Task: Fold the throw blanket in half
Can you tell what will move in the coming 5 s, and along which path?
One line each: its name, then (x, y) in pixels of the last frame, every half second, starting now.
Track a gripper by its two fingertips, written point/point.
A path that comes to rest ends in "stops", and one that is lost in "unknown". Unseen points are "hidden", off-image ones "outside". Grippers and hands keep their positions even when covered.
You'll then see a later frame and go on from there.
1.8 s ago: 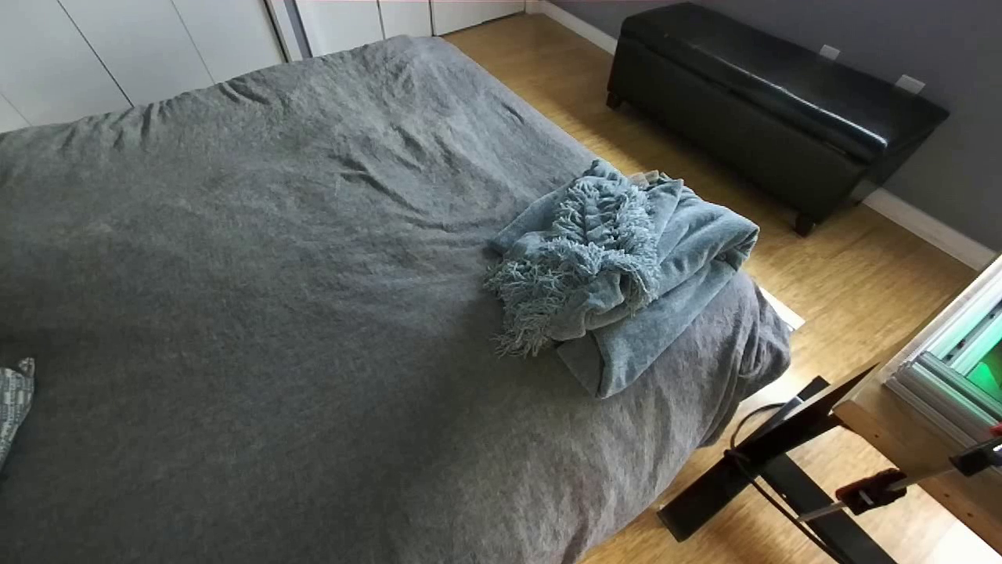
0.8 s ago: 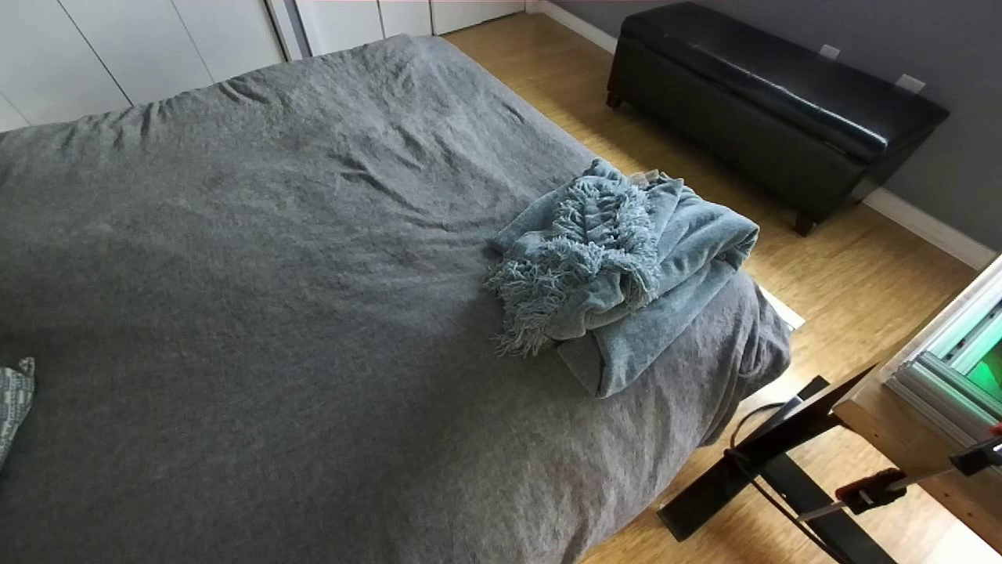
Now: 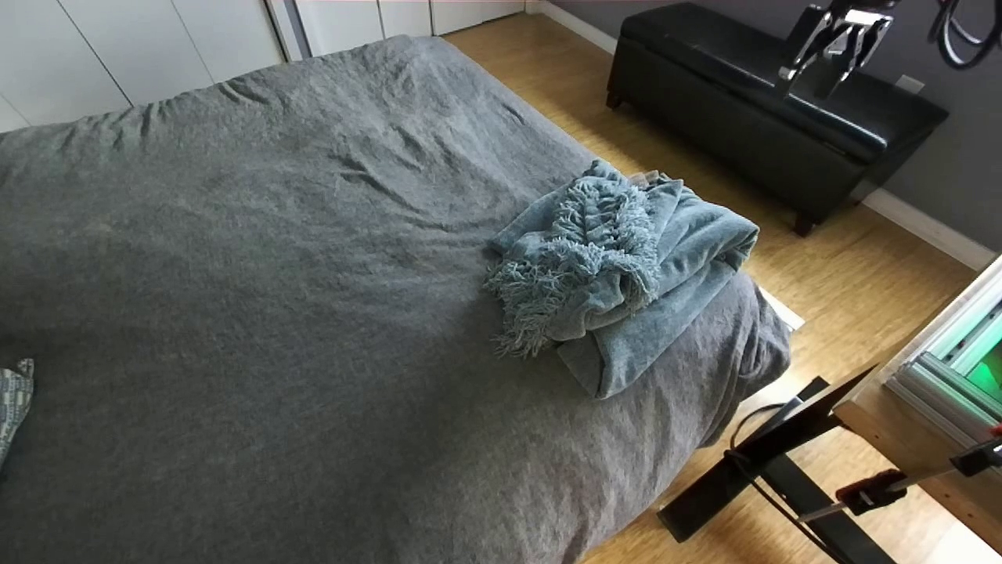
gripper: (819, 94)/(779, 95) (789, 151)/(753, 149) (781, 159)/(745, 158) (770, 169)/(737, 168) (742, 188)/(715, 186) (715, 205)/(693, 203) (714, 205)/(693, 203) (700, 211)/(682, 207) (688, 221)/(675, 216) (680, 227)/(672, 222) (675, 210)/(671, 207)

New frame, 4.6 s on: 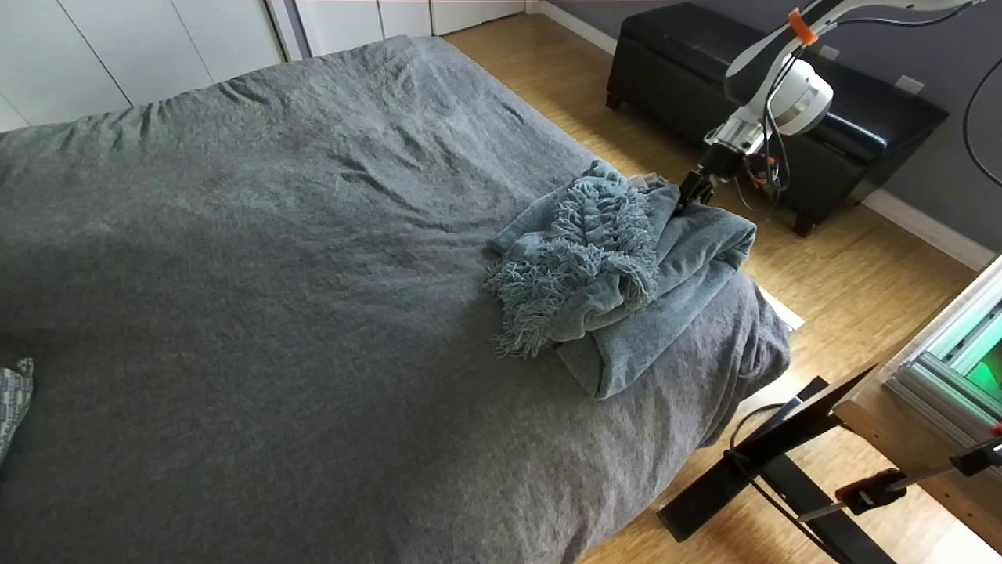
blue fringed throw blanket: (620, 273) (623, 264) (631, 249) (645, 230) (656, 214) (657, 202) (655, 203) (646, 214) (633, 229) (627, 239) (627, 241)
gripper: (679, 226)/(672, 221) (675, 205)/(672, 202) (687, 175)/(684, 172) (699, 158)/(695, 156) (712, 135)/(708, 135) (704, 119)/(700, 120) (683, 133)/(682, 134) (682, 180)/(684, 181) (651, 234)/(650, 236) (631, 266)/(628, 270) (632, 260)/(626, 269)

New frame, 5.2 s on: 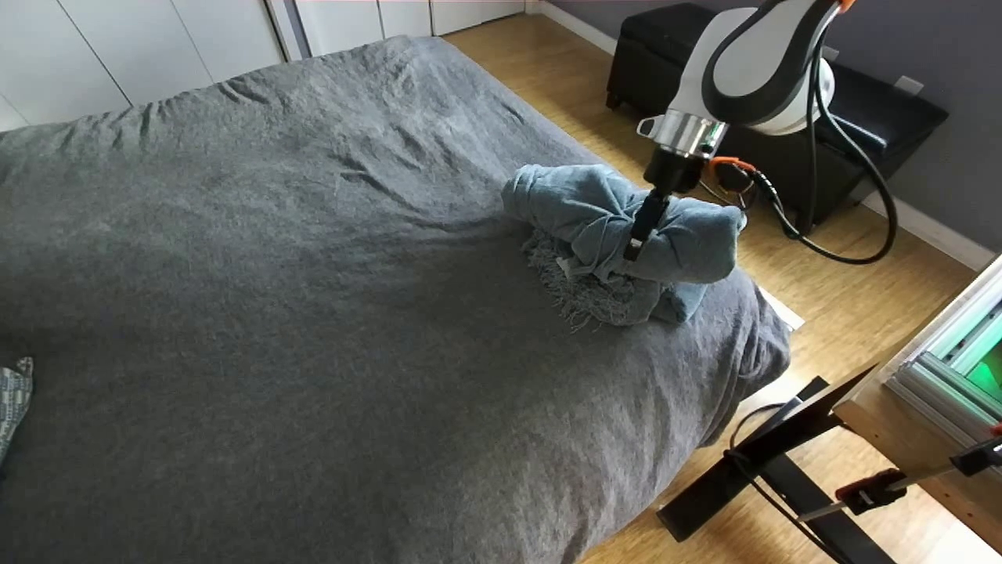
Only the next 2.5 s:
gripper: (637, 249)/(629, 260) (669, 215)/(666, 220) (693, 164)/(697, 155) (726, 134)/(725, 123) (749, 112)/(739, 111) (768, 95)/(748, 107)

